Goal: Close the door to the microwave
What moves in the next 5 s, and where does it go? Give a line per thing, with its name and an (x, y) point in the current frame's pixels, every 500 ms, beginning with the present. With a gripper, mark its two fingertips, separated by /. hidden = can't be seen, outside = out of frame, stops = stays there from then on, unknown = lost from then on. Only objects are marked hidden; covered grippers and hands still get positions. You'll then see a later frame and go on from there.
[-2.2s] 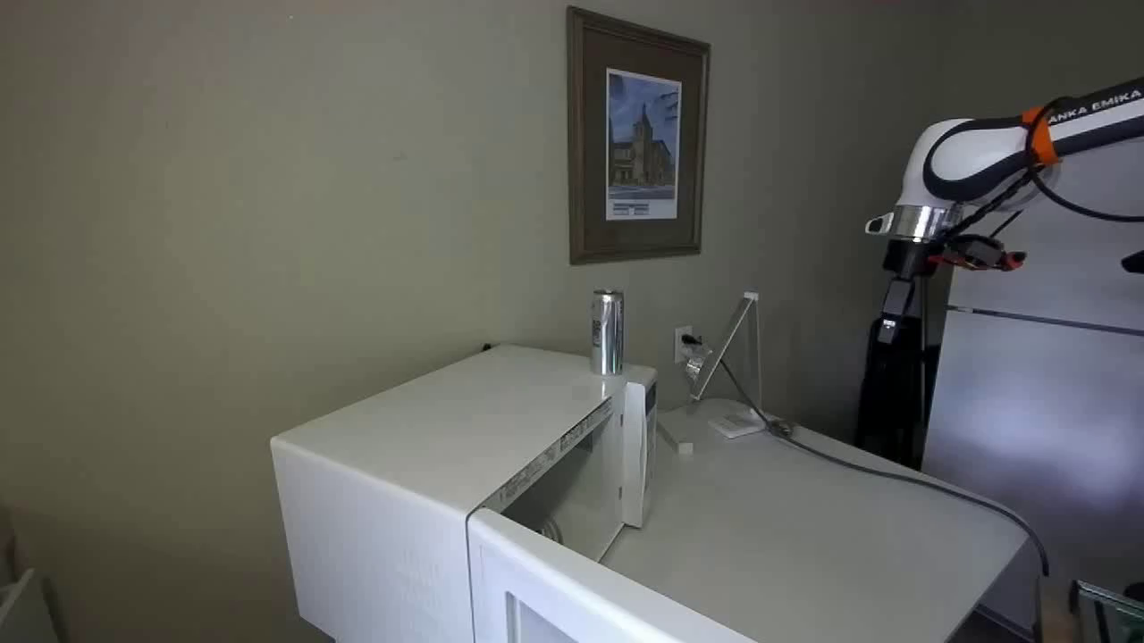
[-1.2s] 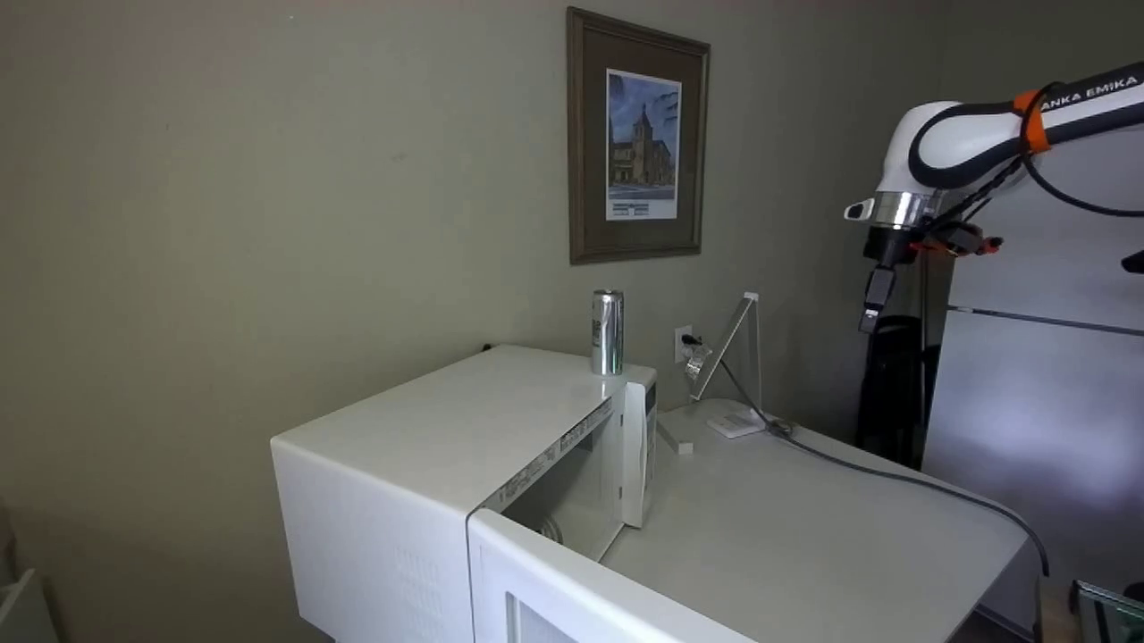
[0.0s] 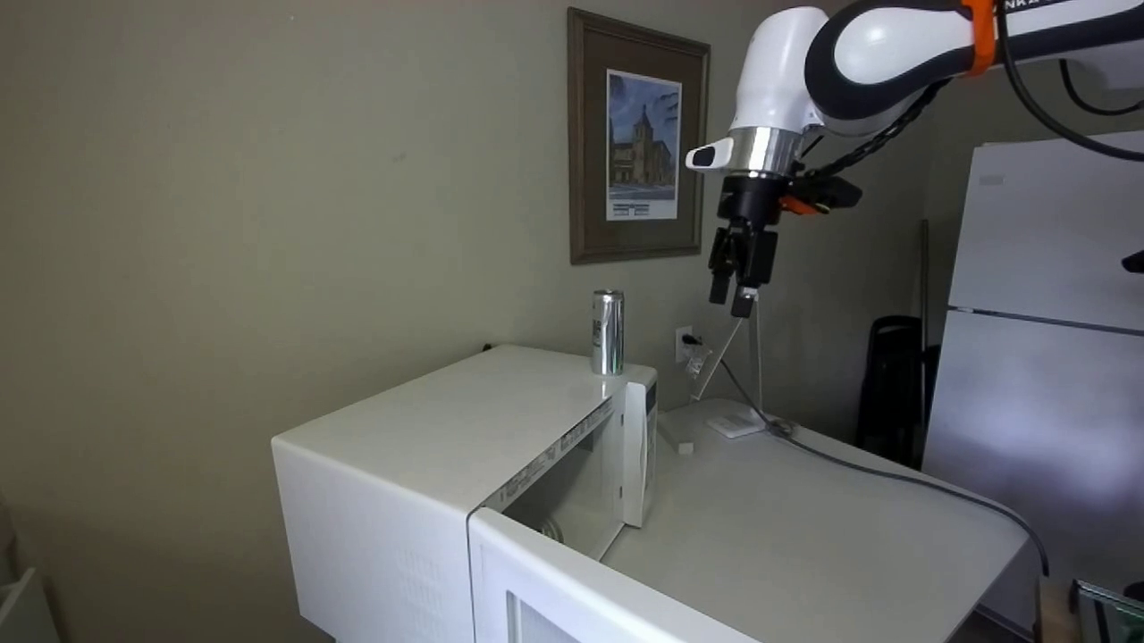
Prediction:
gripper: (718, 303)/(740, 317) (689, 324)/(719, 337) (617, 396)/(668, 408) (610, 451)/(694, 443) (612, 487)/(710, 465) (618, 486)/(711, 468) (676, 561)/(809, 587) (710, 591)/outside (705, 569)/outside (645, 580)/outside (612, 633)/outside

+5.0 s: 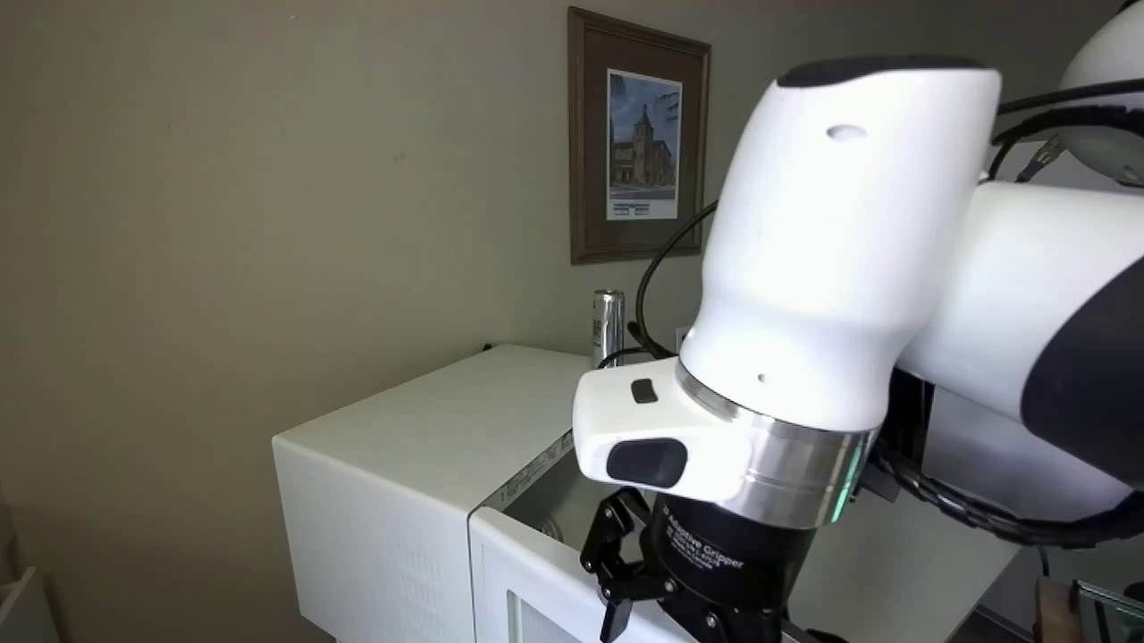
white microwave door: (576, 604) (589, 604) (608, 603) (650, 601) (689, 597) (693, 592) (693, 591) (693, 591) (687, 587) (675, 580) (663, 572)
gripper: (612, 633)/outside outside outside outside outside (983, 624)/(983, 625) (971, 595)/(971, 596) (977, 606)/(977, 607) (937, 605)/(937, 606) (888, 557)/(888, 558) (833, 520)/(833, 521)

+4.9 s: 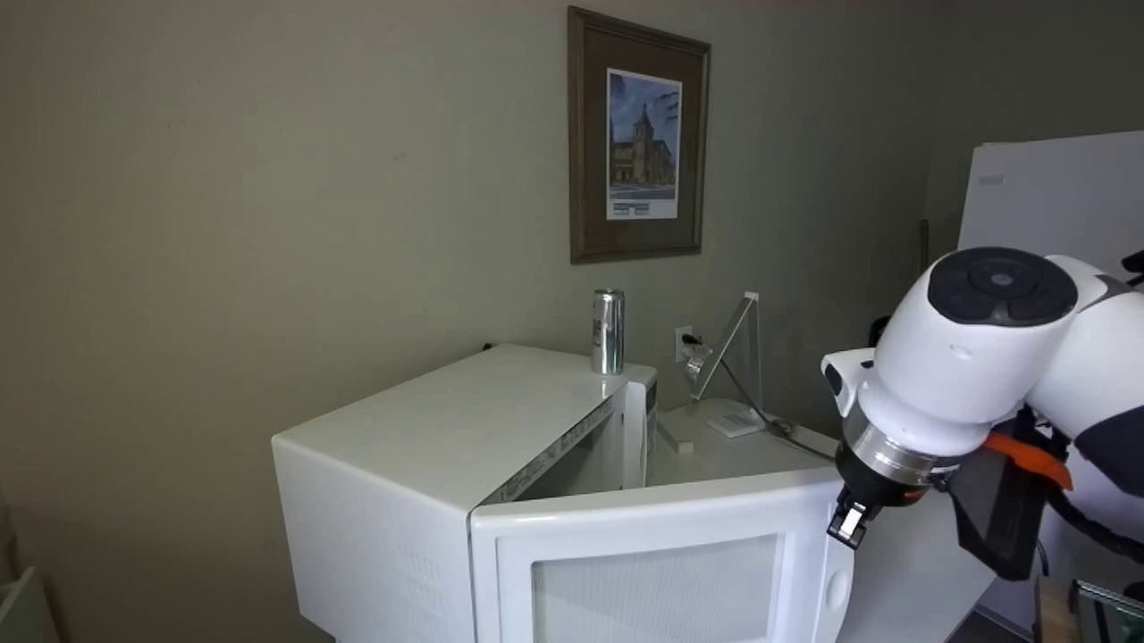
white microwave door: (665, 573) (651, 566) (639, 561) (632, 558) (616, 549) (608, 545) (610, 546) (613, 547) (616, 549) (625, 553) (627, 554)
gripper: (841, 524)/(841, 525) (796, 489)/(796, 490) (788, 485)/(788, 486) (777, 457)/(777, 457) (741, 420)/(741, 420) (719, 402)/(719, 402) (707, 396)/(706, 397) (705, 367)/(704, 367) (702, 384)/(702, 385) (726, 450)/(726, 450) (749, 491)/(749, 491)

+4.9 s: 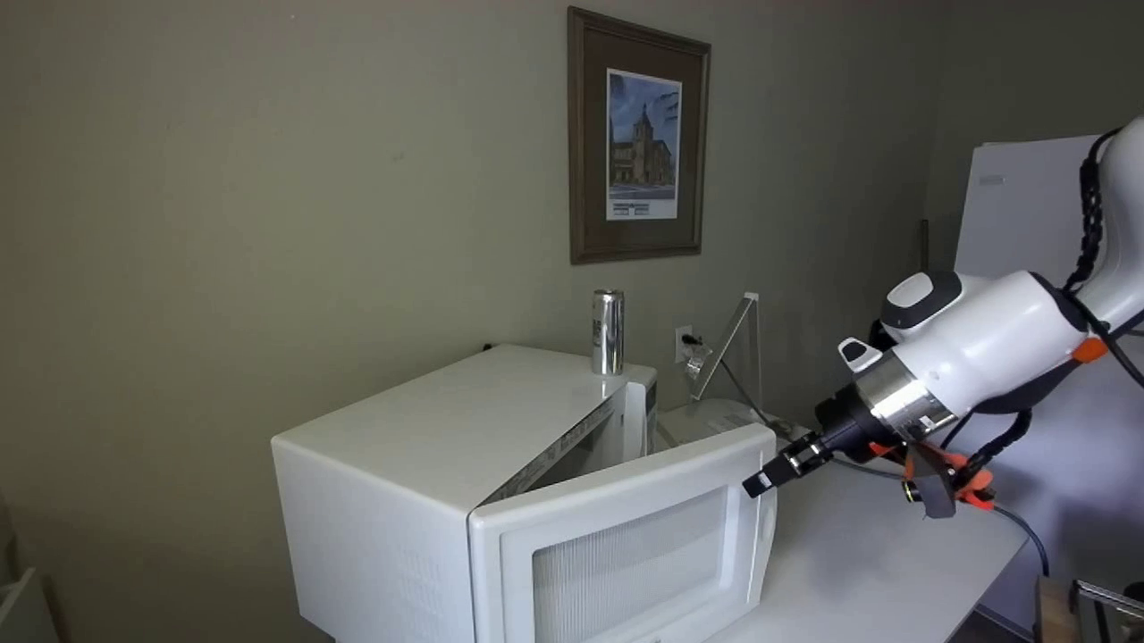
white microwave door: (631, 555) (616, 549) (611, 546) (604, 543) (593, 538) (586, 534) (586, 534) (584, 532) (580, 530) stops
gripper: (749, 491)/(748, 491) (744, 465)/(743, 465) (738, 446)/(737, 446) (724, 432)/(724, 432) (683, 427)/(683, 427) (672, 430)/(672, 430) (671, 429)/(671, 429) (651, 415)/(651, 415) (643, 424)/(643, 424) stops

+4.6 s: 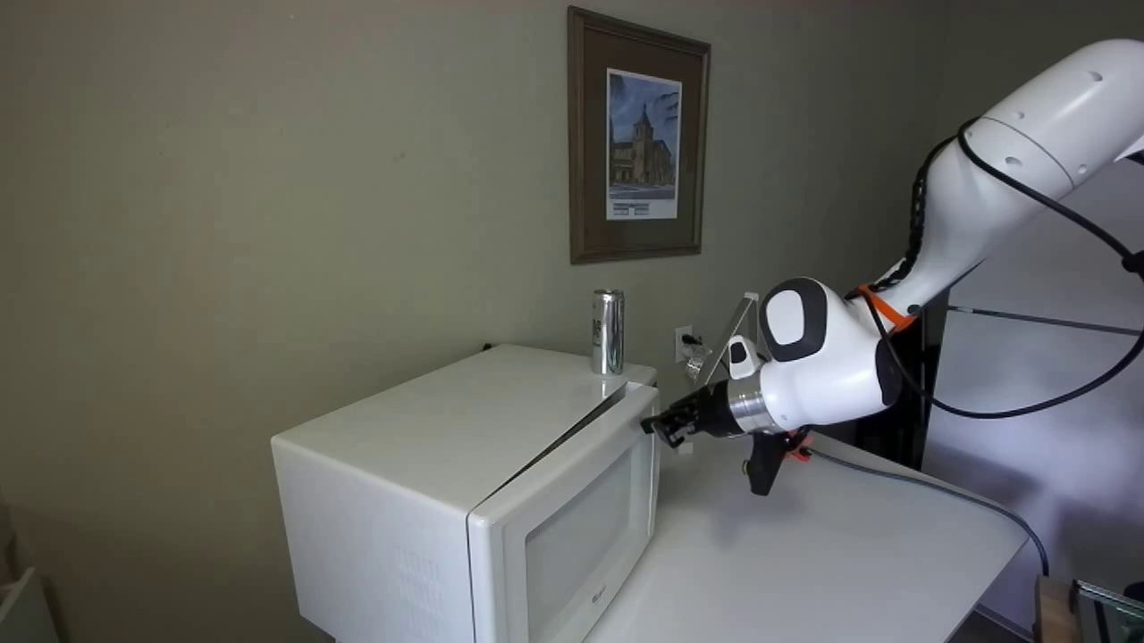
gripper: (644, 428)/(644, 428) (643, 422)/(642, 422) (642, 421)/(642, 422) (640, 419)/(639, 419) (637, 416)/(637, 416) (636, 410)/(636, 410) (639, 420)/(639, 420) (668, 455)/(668, 455) (777, 528)/(775, 530) (856, 537)/(856, 561) (865, 497)/(864, 526)

